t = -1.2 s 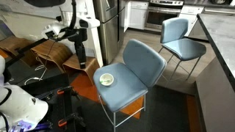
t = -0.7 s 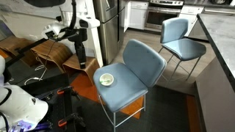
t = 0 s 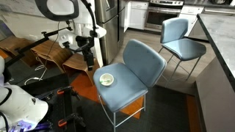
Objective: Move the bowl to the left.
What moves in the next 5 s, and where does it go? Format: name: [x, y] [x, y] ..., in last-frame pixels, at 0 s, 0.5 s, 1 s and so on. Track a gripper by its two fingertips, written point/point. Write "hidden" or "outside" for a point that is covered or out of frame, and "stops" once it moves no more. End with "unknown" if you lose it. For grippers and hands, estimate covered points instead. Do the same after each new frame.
white bowl with green marker: [106, 80] [106, 80] [106, 80] [106, 80] [106, 80] [106, 80] [107, 79] [108, 78] [109, 74] [107, 74] [107, 75]
gripper: [91, 70]/[87, 61] [103, 77]/[99, 68] [105, 83]/[102, 74] [108, 87]/[105, 79] [109, 90]/[107, 81] [111, 89]/[109, 82] [111, 87]/[110, 85] [111, 86]/[111, 85] [112, 82]/[112, 81] [110, 81]/[109, 80] [110, 81]/[109, 80]

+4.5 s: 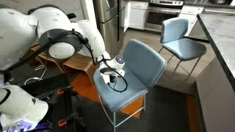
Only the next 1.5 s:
gripper: [110, 81]/[109, 80] [110, 81]/[109, 80] [112, 82]/[109, 77] [114, 80]/[109, 73]

